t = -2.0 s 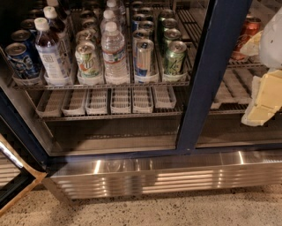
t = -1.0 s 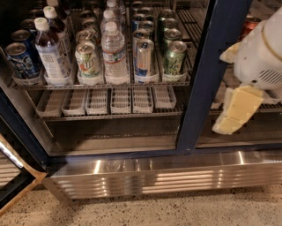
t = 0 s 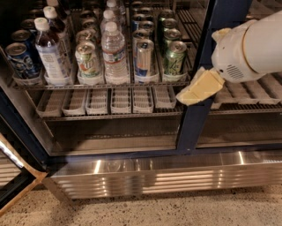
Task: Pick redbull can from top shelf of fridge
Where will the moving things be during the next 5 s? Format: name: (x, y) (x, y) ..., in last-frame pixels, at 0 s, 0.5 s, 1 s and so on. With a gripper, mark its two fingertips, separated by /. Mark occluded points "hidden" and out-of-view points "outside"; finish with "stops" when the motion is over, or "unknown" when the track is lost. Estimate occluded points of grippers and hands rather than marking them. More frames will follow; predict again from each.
silver and blue Red Bull can: (141, 48) (141, 48) (141, 48) (141, 48) (141, 48) (141, 48) (141, 48) (141, 48) (141, 48) (139, 48) (134, 49)
robot gripper with yellow fingers: (177, 98)/(212, 36) (166, 91)/(200, 29) (154, 85)/(187, 22) (143, 82)/(175, 21) (131, 86)/(164, 34) (124, 88)/(157, 43) (126, 87)/(158, 43) (122, 84)/(154, 42) (121, 84)/(152, 44) (124, 76)/(149, 45) (130, 65)/(145, 48)

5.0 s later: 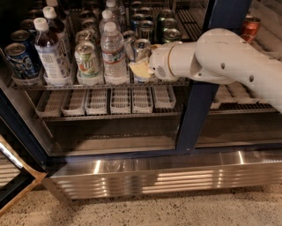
robot gripper with yellow fingers: (130, 65)/(145, 48) (131, 64)/(146, 48) (132, 64)/(147, 48) (133, 63)/(147, 48) (133, 63)/(148, 47) (133, 62)/(147, 47) (133, 61)/(147, 46) stops

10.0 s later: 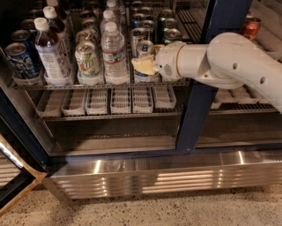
robot gripper with yellow fingers: (132, 60)/(148, 47) (131, 60)/(148, 46) (131, 60)/(148, 46) (131, 60)/(147, 46) (131, 60)/(147, 46) (131, 59)/(147, 46) (130, 59)/(146, 45) (130, 59)/(146, 45) (129, 58)/(145, 44) stops

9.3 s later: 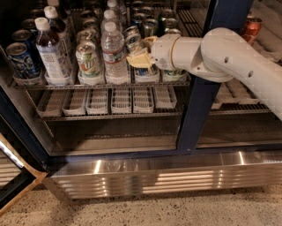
robot gripper with yellow fingers: (126, 58)/(140, 41) (127, 57)/(141, 40) (127, 56)/(141, 39) (128, 55)/(142, 39) (128, 56)/(142, 40) (128, 56)/(142, 40) (129, 55)/(143, 39) (128, 56)/(143, 40) (129, 55)/(144, 38) (131, 54)/(146, 37) (132, 53)/(147, 36)

